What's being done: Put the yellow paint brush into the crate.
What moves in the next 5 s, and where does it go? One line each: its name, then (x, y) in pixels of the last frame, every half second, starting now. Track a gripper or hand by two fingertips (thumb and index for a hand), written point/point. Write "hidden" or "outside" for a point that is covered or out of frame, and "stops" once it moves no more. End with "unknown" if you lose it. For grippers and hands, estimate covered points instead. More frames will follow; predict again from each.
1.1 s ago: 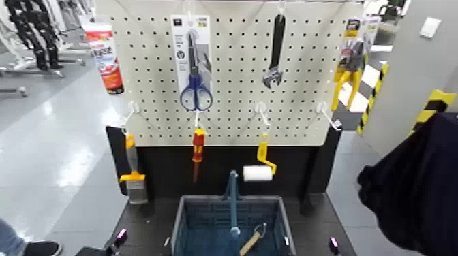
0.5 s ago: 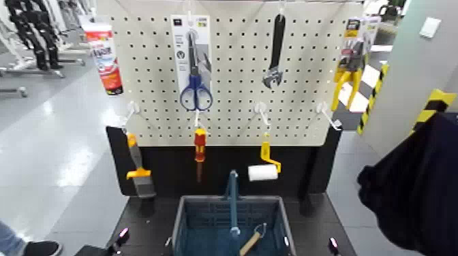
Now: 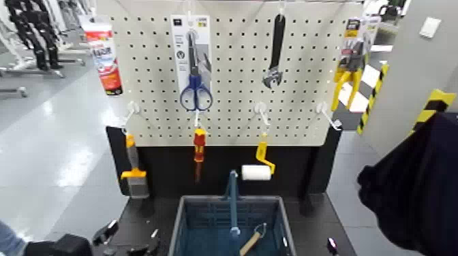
yellow and grey paint brush: (135, 171) (135, 172) (137, 169) (137, 170) (137, 170) (138, 170) (139, 170) (140, 170) (141, 170) (143, 169) (146, 163)
robot's left gripper: (116, 226)/(157, 234) (94, 205)/(132, 216) (89, 184)/(120, 197) (93, 170)/(120, 185) (102, 160)/(125, 175) (119, 154)/(138, 170) (125, 152)/(141, 165) (136, 155)/(141, 159) (138, 155)/(140, 156) (140, 155)/(142, 157) (134, 146)/(137, 148)

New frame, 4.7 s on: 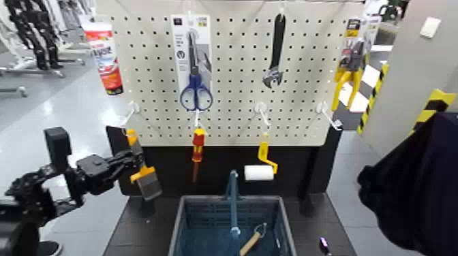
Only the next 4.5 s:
yellow and grey paint brush: (143, 169) (148, 160) (160, 153) (180, 157) (189, 179) (200, 197) (210, 215) (213, 231) (220, 247) (223, 253)
human hand: outside outside outside outside outside outside outside outside (2, 154)/(9, 157) (11, 152)/(18, 154)
robot's left gripper: (139, 154)/(141, 156) (135, 143)/(138, 144) (154, 138)/(157, 139) (173, 141)/(175, 142) (181, 160)/(183, 161) (188, 190)/(190, 191) (205, 199)/(207, 201) (207, 203)/(216, 209) (188, 186)/(207, 200) (157, 178)/(186, 191)

